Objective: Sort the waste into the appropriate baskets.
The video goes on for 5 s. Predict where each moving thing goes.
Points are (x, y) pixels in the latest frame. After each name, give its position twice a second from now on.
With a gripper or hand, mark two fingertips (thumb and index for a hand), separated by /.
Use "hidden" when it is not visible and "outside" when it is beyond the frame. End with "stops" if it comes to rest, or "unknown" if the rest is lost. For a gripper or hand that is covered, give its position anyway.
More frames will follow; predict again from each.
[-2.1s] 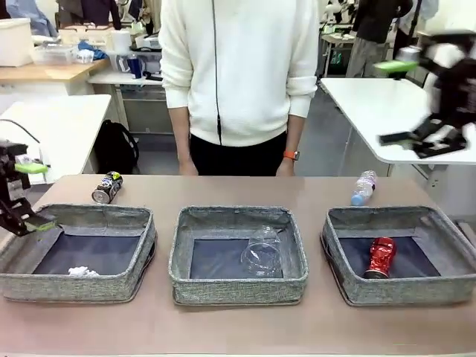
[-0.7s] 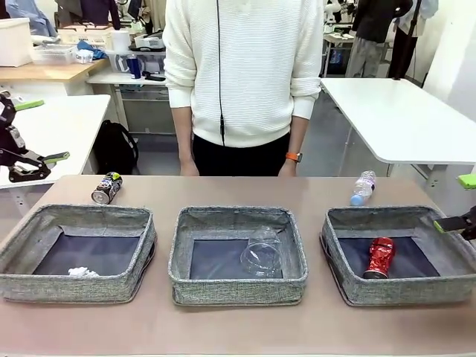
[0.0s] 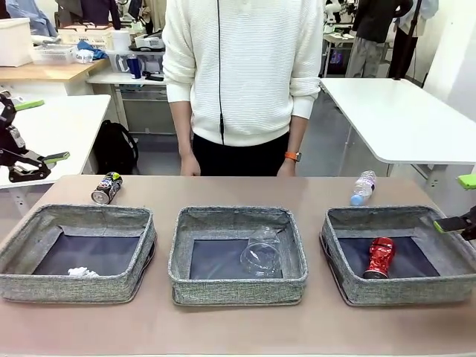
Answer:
hand on the left: (198, 178)/(192, 189) (170, 147)/(142, 152) (153, 154)/(125, 161) (152, 153)/(123, 161) (152, 154)/(124, 161) (153, 155)/(124, 162) (153, 155)/(124, 163) (152, 156)/(124, 164) (153, 157)/(126, 164) stops
robot's left gripper: (42, 107)/(65, 154) (42, 107)/(65, 154) (42, 107)/(65, 154) (47, 110)/(68, 155) (82, 121)/(73, 142) (78, 139)/(50, 143) (77, 144)/(49, 147) (89, 145)/(62, 147) (101, 156)/(74, 156) (112, 166)/(85, 166) (120, 183)/(93, 182)

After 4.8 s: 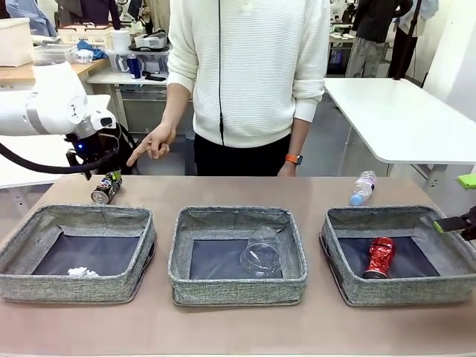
black Pepsi can: (107, 188) (107, 188) (107, 188) (99, 189) (80, 191) (61, 193) (68, 191) (101, 185) (138, 155) (179, 109) (219, 63)
hand on the left: (155, 157)/(128, 165) (157, 157)/(130, 165) (157, 156)/(131, 165) (159, 160)/(135, 169) (165, 169)/(148, 178) (170, 178)/(161, 187) (170, 182)/(164, 191) (171, 182)/(165, 192) (177, 182)/(172, 192) (186, 183)/(181, 193) (196, 183)/(190, 193)
hand on the right: (278, 184)/(283, 195) (278, 184)/(283, 195) (278, 184)/(283, 195) (276, 184)/(281, 194) (269, 183)/(274, 193) (263, 181)/(268, 192) (260, 181)/(265, 191) (261, 180)/(266, 191) (265, 181)/(270, 191) (272, 183)/(277, 193) (279, 184)/(284, 195)
robot's left gripper: (117, 177)/(91, 176) (119, 185)/(97, 185) (110, 187)/(106, 187) (112, 186)/(103, 186) (99, 161)/(90, 162) (65, 172)/(54, 174) (66, 183)/(55, 185) (107, 181)/(92, 183) (165, 161)/(145, 160) (210, 118)/(189, 119) (236, 68)/(214, 73)

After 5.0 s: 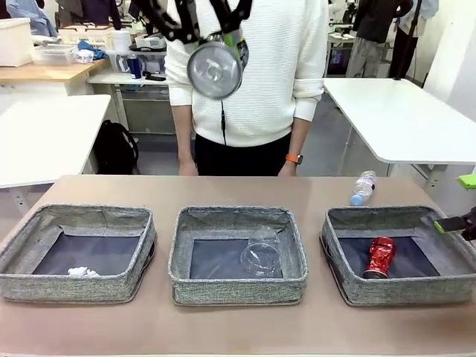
black Pepsi can: (219, 63) (226, 54) (227, 54) (227, 54) (227, 54) (227, 54) (242, 72) (320, 157) (376, 202) (391, 208) (396, 239)
crushed red can: (380, 260) (380, 260) (380, 260) (380, 260) (380, 260) (380, 260) (380, 260) (380, 260) (380, 260) (377, 258) (369, 255)
hand on the right: (279, 184)/(284, 195) (281, 184)/(286, 195) (281, 183)/(286, 193) (280, 174)/(284, 184) (294, 152)/(298, 168) (317, 158)/(350, 176) stops
robot's left gripper: (236, 68)/(214, 73) (245, 57)/(223, 64) (246, 57)/(223, 64) (246, 57)/(223, 64) (246, 57)/(223, 64) (246, 57)/(223, 64) (251, 61)/(228, 68) (337, 164)/(317, 168) (390, 193)/(373, 196) (408, 191)/(393, 193) (425, 186)/(382, 192)
robot's right gripper: (444, 226)/(463, 183) (444, 226)/(463, 183) (444, 226)/(463, 183) (444, 226)/(463, 183) (444, 226)/(463, 183) (444, 226)/(463, 183) (446, 229)/(464, 187) outside outside outside outside

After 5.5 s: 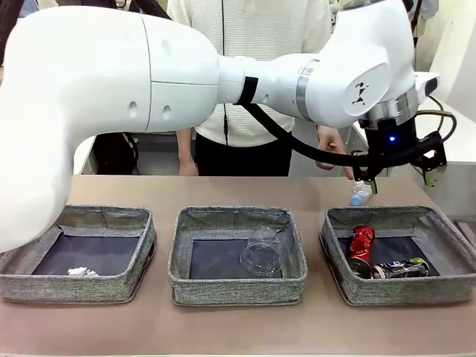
hand on the left: (196, 183)/(190, 193) (193, 183)/(187, 193) (185, 183)/(178, 193) (180, 183)/(174, 194) (185, 183)/(179, 194) (193, 182)/(187, 193) (199, 184)/(193, 194) stops
hand on the right: (319, 160)/(352, 178) (286, 148)/(301, 163) (274, 171)/(279, 182) (270, 181)/(275, 191) (271, 181)/(276, 192) (275, 181)/(280, 192) (280, 184)/(286, 195) (280, 184)/(286, 195) (282, 178)/(288, 188) (296, 155)/(307, 165) (305, 151)/(327, 162)
robot's left gripper: (429, 184)/(382, 191) (435, 180)/(384, 188) (389, 110)/(331, 127) (228, 80)/(186, 116) (87, 86)/(78, 140) outside/(12, 183) outside/(10, 197) stops
robot's right gripper: outside outside outside (442, 174)/(462, 135) (367, 164)/(377, 121) (375, 150)/(380, 102) (404, 149)/(409, 103) (396, 149)/(401, 103) stops

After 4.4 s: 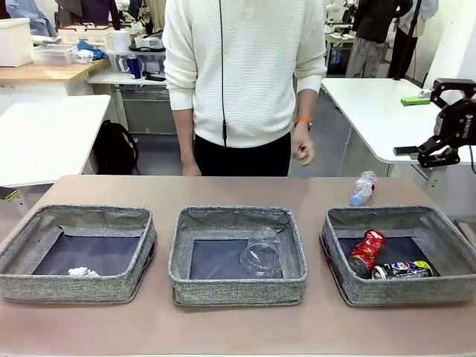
hand on the right: (295, 156)/(303, 165) (303, 152)/(323, 163) (312, 148)/(343, 160) (314, 147)/(347, 159) (315, 147)/(348, 158) (315, 147)/(348, 158) (314, 147)/(346, 159) (314, 147)/(345, 160) stops
robot's right gripper: (396, 149)/(401, 103) (396, 149)/(401, 103) (396, 162)/(385, 126) (442, 155)/(408, 140) (436, 165)/(401, 151) (402, 186)/(371, 173) (394, 186)/(365, 173) (393, 188)/(364, 175) (384, 191)/(356, 179) (373, 196)/(362, 191) (369, 193)/(366, 192)

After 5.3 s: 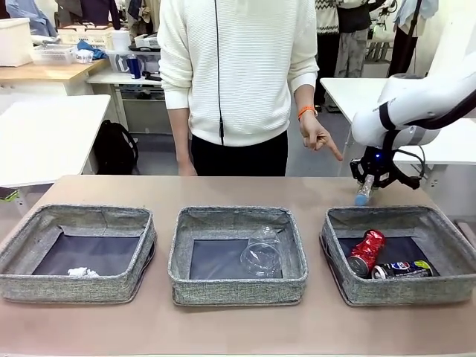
clear plastic bottle with blue cap: (366, 188) (377, 171) (387, 145) (383, 133) (354, 116) (314, 82) (278, 52) (254, 37) (250, 34) stops
hand on the left: (196, 184)/(190, 195) (193, 184)/(187, 195) (189, 185)/(183, 196) (181, 186)/(175, 197) (182, 186)/(176, 197) (189, 186)/(183, 197) (195, 186)/(189, 196) stops
hand on the right: (312, 147)/(341, 160) (299, 148)/(314, 157) (284, 165)/(290, 173) (272, 182)/(278, 192) (271, 182)/(276, 192) (274, 182)/(280, 193) (278, 183)/(283, 194) (281, 184)/(286, 195) stops
robot's right gripper: (372, 192)/(364, 189) (375, 190)/(369, 188) (396, 140)/(389, 138) (371, 152)/(364, 151) (373, 147)/(365, 146) (323, 98)/(313, 97) (282, 66)/(271, 64) (256, 50)/(244, 49) stops

